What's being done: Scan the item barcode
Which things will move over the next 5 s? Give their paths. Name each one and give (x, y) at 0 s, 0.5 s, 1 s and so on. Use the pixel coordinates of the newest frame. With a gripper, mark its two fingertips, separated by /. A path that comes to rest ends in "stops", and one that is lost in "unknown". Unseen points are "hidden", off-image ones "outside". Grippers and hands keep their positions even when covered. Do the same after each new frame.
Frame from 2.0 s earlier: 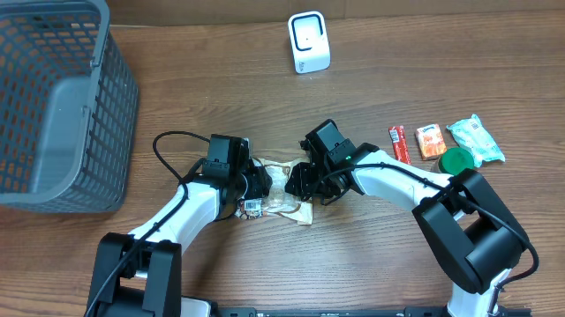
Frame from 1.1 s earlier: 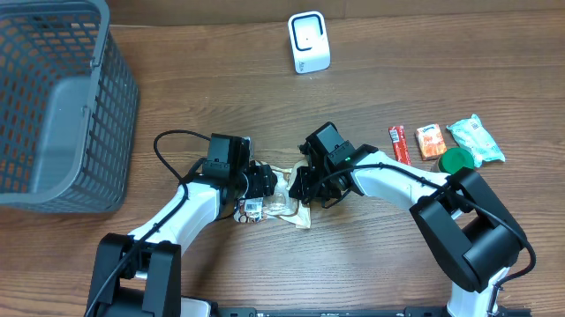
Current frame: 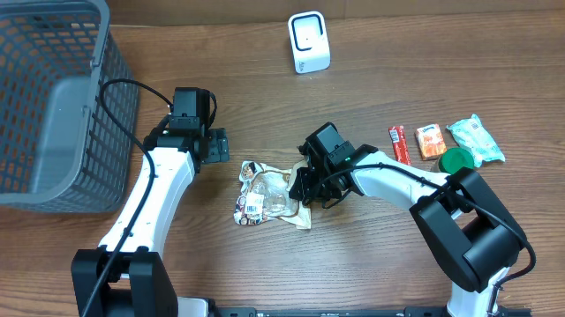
beige snack pouch with clear window: (273, 194) (282, 177) (289, 113) (276, 40) (272, 7) (286, 6) (303, 10) (310, 18) (301, 27) (312, 53) (331, 125)
robot's right gripper: (293, 197)/(299, 197) (300, 177)/(305, 176) (318, 112)/(324, 107) (315, 34)/(321, 26) outside outside (308, 10)/(311, 5) (310, 21)/(313, 16) (302, 26)/(305, 22) (318, 37)/(322, 32) (357, 132)/(362, 128)

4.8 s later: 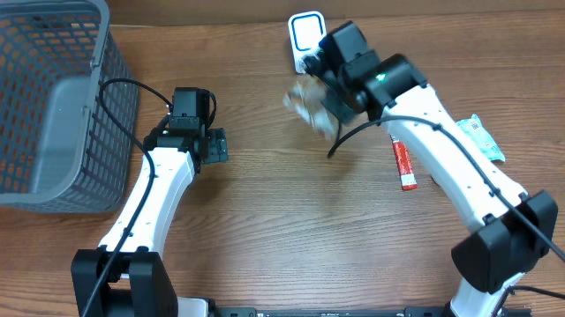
beige snack pouch with clear window: (317, 104) (352, 157) (356, 160) (351, 162) (360, 155) (365, 150) stops
robot's right gripper: (343, 101)/(348, 96) (365, 142)/(381, 131) (358, 133)/(383, 130) (352, 169)/(373, 171) (367, 160)/(393, 158) (360, 148)/(402, 144) (359, 148)/(402, 144) (360, 146)/(403, 142) (379, 110)/(433, 111) (478, 142)/(541, 144) (485, 174)/(537, 174)

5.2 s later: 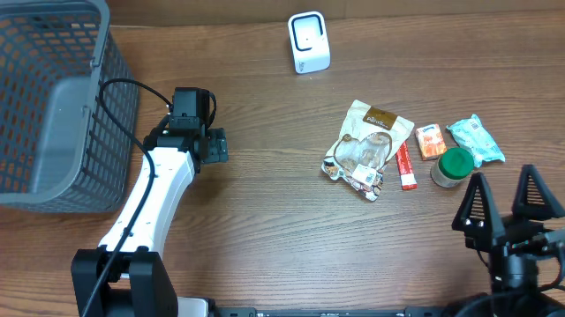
robot's left gripper: (170, 151)/(213, 146) (170, 151)/(213, 146) (170, 151)/(213, 146) (170, 151)/(213, 146) (170, 151)/(213, 146) (135, 134)/(187, 121) (96, 176)/(157, 157) (98, 234)/(157, 213) (84, 196)/(153, 192) (138, 175)/(192, 172) (169, 190)/(213, 184)
robot's right gripper: (477, 174)/(525, 164) (430, 176)/(472, 166) (411, 184)/(452, 178) stops

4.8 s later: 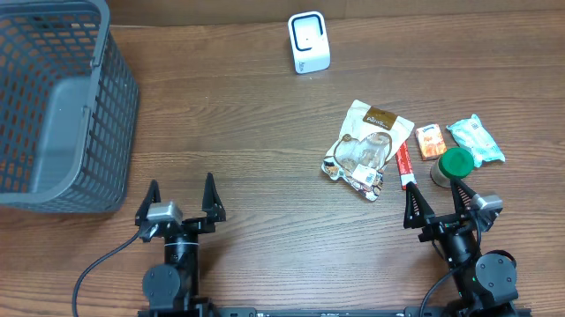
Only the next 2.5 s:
robot's left gripper: (160, 181)/(207, 176) (168, 189)/(213, 184) stops

